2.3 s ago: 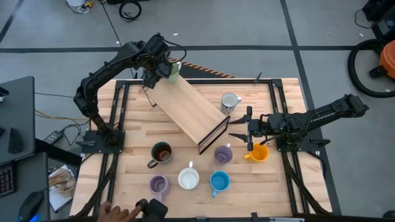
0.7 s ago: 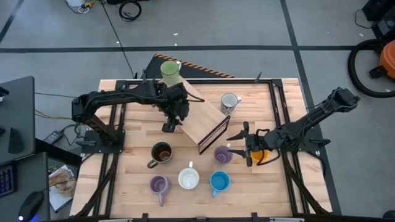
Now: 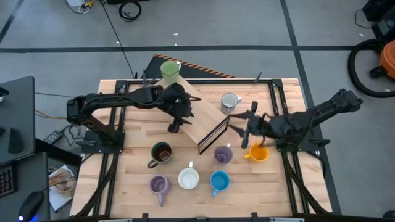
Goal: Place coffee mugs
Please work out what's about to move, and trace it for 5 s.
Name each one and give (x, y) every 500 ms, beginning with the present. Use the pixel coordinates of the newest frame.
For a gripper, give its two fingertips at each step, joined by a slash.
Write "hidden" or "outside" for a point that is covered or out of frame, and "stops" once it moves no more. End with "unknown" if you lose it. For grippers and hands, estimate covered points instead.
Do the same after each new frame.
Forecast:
white patterned mug: (230, 103) (230, 103) (230, 103) (230, 103) (230, 103) (230, 103) (230, 103) (229, 99) (226, 100) (222, 103) (217, 107)
robot's left gripper: (193, 117)/(191, 124) (190, 109)/(189, 116) (186, 108)/(186, 115) (186, 110)/(185, 118) (175, 102)/(175, 110) (174, 104)/(174, 112) (174, 107)/(174, 115) (174, 105)/(174, 114) (174, 105)/(174, 114) (176, 109)/(175, 117) (178, 109)/(178, 117)
robot's right gripper: (226, 123)/(229, 114) (222, 105)/(224, 99) (226, 100)/(228, 94) (232, 103)/(231, 97) (236, 107)/(234, 101) (235, 109)/(233, 104) (234, 106)/(234, 106) (236, 102)/(235, 101) (230, 94)/(229, 93) (226, 105)/(226, 104) (224, 115)/(223, 114)

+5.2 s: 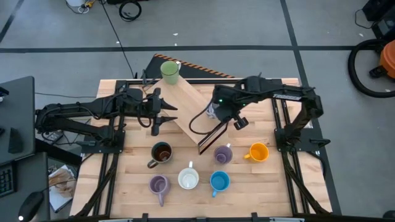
white patterned mug: (215, 109) (214, 109) (213, 110) (212, 110) (211, 110) (211, 110) (211, 110) (209, 109) (203, 108) (198, 108) (196, 108)
robot's left gripper: (178, 110)/(178, 118) (178, 110)/(177, 118) (177, 111)/(177, 119) (178, 114)/(177, 123) (187, 113)/(186, 121) (188, 109)/(188, 117) (187, 109)/(187, 117) (187, 110)/(188, 118) (183, 109)/(184, 117) (178, 106)/(179, 114) (176, 107)/(178, 115)
robot's right gripper: (223, 115)/(223, 114) (222, 115)/(221, 114) (217, 115)/(215, 112) (213, 119)/(210, 114) (211, 119)/(208, 115) (220, 113)/(219, 107) (227, 111)/(226, 105) (221, 112)/(221, 101) (211, 104)/(212, 94) (205, 104)/(206, 95) (201, 100)/(202, 93)

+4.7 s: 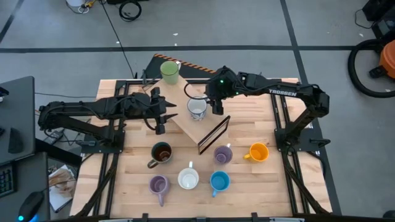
white patterned mug: (197, 108) (196, 108) (195, 107) (194, 101) (186, 93) (185, 86) (185, 84) (183, 83) stops
robot's left gripper: (177, 106)/(178, 114) (176, 108)/(177, 115) (178, 110)/(179, 118) (178, 111)/(179, 118) (171, 100)/(174, 107) (166, 94)/(170, 101) (167, 93)/(171, 99) (167, 93)/(171, 100) (167, 93)/(171, 100) (167, 95)/(170, 102) (171, 106)/(173, 113)
robot's right gripper: (204, 102)/(204, 94) (200, 101)/(200, 95) (198, 96)/(198, 94) (197, 89)/(197, 88) (192, 81)/(192, 80) (192, 76)/(192, 75) (192, 73)/(192, 72) (190, 74)/(191, 73) (189, 78)/(191, 75) (192, 83)/(195, 79) (207, 101)/(208, 95)

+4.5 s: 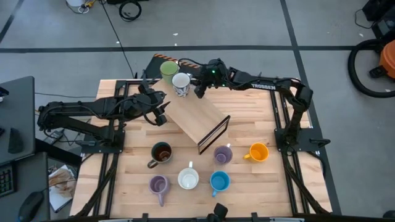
yellow mug: (258, 152) (258, 152) (258, 152) (258, 152) (258, 152) (258, 152) hidden hidden hidden hidden (207, 111)
robot's left gripper: (167, 95)/(170, 102) (171, 106)/(173, 113) stops
robot's right gripper: (192, 83)/(195, 79) (207, 101)/(208, 95) (228, 111)/(230, 104) (243, 138)/(244, 131) (250, 155)/(252, 149) (255, 165)/(257, 158) (256, 158)/(257, 157) (258, 141)/(258, 140) (249, 104)/(249, 103) (222, 107)/(222, 106) (211, 115)/(210, 114)

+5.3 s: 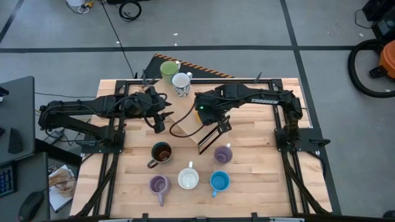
yellow mug: (206, 112) (206, 111) (206, 110) (205, 109) (205, 109) (205, 109) (205, 109) (205, 109) (205, 108) (203, 108) (192, 110)
robot's left gripper: (172, 105)/(174, 112) (171, 106)/(173, 113) (178, 114)/(180, 121) (191, 117)/(193, 124) (193, 124)/(196, 130) (196, 120)/(198, 127) (199, 119)/(201, 126) (201, 120)/(202, 127) (203, 118)/(205, 125) (204, 120)/(204, 123) (195, 124)/(195, 125)
robot's right gripper: (212, 117)/(211, 116) (211, 119)/(209, 116) (210, 115)/(209, 109) (220, 107)/(220, 101) (228, 112)/(228, 106) (229, 118)/(229, 112) (227, 118)/(227, 112) (225, 118)/(225, 112) (222, 116)/(222, 110) stops

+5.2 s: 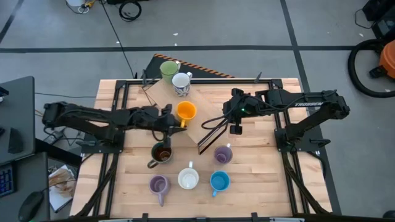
yellow mug: (186, 112) (169, 105) (154, 93) (152, 88) (152, 90) (154, 89) (156, 89) stops
robot's left gripper: (187, 127)/(187, 129) (172, 120)/(172, 121) (162, 105)/(163, 106) (160, 99)/(160, 100) (160, 103)/(160, 104) (163, 101)/(163, 102) (164, 101)/(164, 103) (164, 101)/(165, 106) stops

